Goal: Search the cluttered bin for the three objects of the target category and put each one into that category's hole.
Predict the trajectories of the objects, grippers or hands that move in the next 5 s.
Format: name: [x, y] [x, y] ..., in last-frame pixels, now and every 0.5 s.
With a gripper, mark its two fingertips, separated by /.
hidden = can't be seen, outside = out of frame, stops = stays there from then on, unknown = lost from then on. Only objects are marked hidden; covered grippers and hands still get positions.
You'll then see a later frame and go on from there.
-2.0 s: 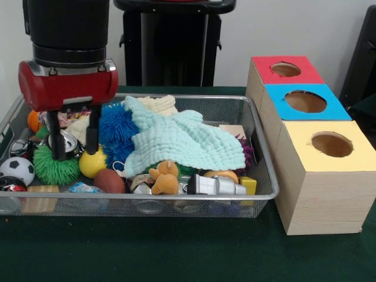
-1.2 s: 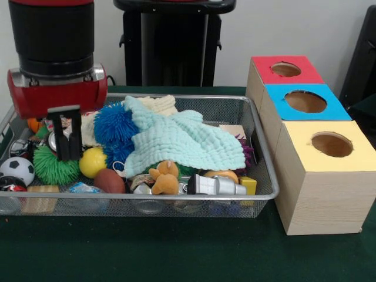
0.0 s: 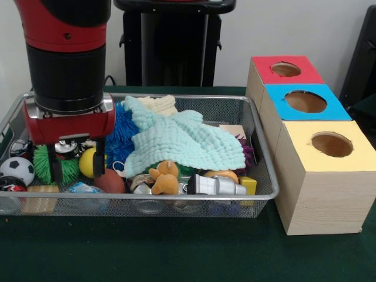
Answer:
gripper: [88, 178]/[57, 184] [91, 181]/[60, 186] [103, 199]/[77, 205] [95, 211]/[69, 216] [80, 199]/[52, 202] [80, 168]/[53, 170] [100, 160]/[76, 163] [110, 168]/[87, 172] [111, 167]/[88, 172] [107, 179]/[84, 185] [93, 194]/[67, 202]

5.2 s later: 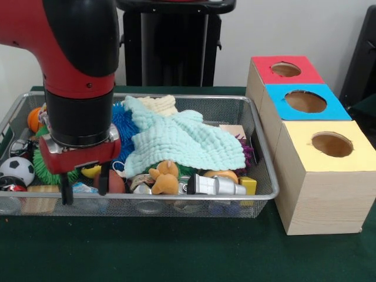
crushed clear plastic bottle: [86, 197] [86, 197] [86, 197] [86, 197] [86, 197] [86, 197] [75, 198] [67, 198] stops
gripper: [94, 196]/[68, 204] [109, 193]/[86, 202] [111, 192]/[88, 202] [108, 193]/[86, 202] [95, 189]/[73, 198] [83, 173]/[62, 180] [92, 186]/[73, 194] [97, 191]/[79, 199] [97, 191]/[79, 198] [98, 185]/[79, 192] [93, 182]/[74, 190]

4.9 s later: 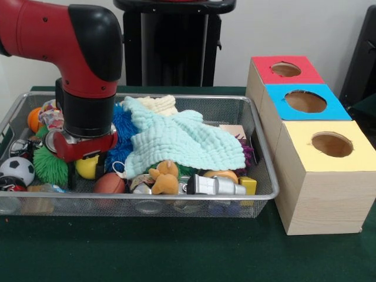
gripper: [93, 183]/[74, 190] [91, 182]/[72, 189] [87, 182]/[68, 188] [72, 171]/[50, 177] [59, 168]/[36, 173] [62, 177]/[40, 183] [66, 180]/[45, 187] [62, 181]/[40, 187] [45, 185]/[21, 190] [45, 192]/[21, 198] [48, 192]/[25, 198]

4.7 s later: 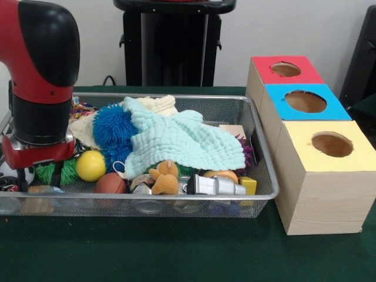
crushed clear plastic bottle: [68, 199] [68, 199] [69, 199] [73, 199] [75, 199] [75, 199] [77, 199] [79, 198] [80, 197] [85, 187] [93, 167]
gripper: [46, 193]/[23, 199] [49, 192]/[25, 199] [51, 191]/[27, 198] [68, 191]/[45, 198] [72, 192]/[50, 199] [76, 196]/[54, 204] [76, 196]/[54, 204] [67, 198]/[58, 201] [68, 197]/[59, 200] [75, 190]/[66, 192] [89, 170]/[83, 171]

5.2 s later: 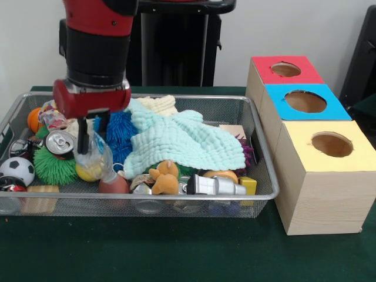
crushed clear plastic bottle: [95, 157] [98, 115] [154, 69] [221, 62] [226, 66] [231, 66] [274, 36] [306, 28] [295, 63] [294, 92] [325, 94]
gripper: [91, 155]/[86, 157] [91, 113]/[85, 113] [151, 65]/[146, 65] [216, 56]/[211, 57] [224, 59]/[219, 59] [227, 61]/[222, 60] [271, 32]/[266, 32] [303, 23]/[298, 23] [293, 59]/[288, 59] [291, 88]/[285, 88] [329, 87]/[323, 86]

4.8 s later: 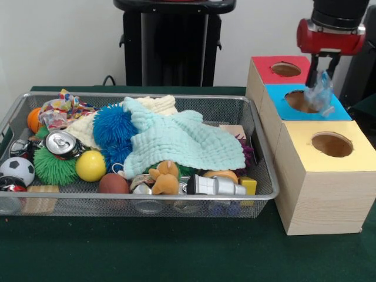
crushed clear plastic bottle: [319, 94] [333, 93] [296, 99] [282, 104] [301, 102] [304, 102] [302, 94] [301, 89] [306, 100] [308, 109] hidden
gripper: [313, 88]/[308, 88] [330, 87]/[325, 87] [282, 95]/[277, 95] [280, 99]/[274, 98] [298, 98]/[295, 98] [300, 98]/[297, 98] [298, 88]/[295, 88] [296, 84]/[294, 83] [297, 104]/[295, 104] [305, 126]/[302, 125] [307, 127]/[300, 126]

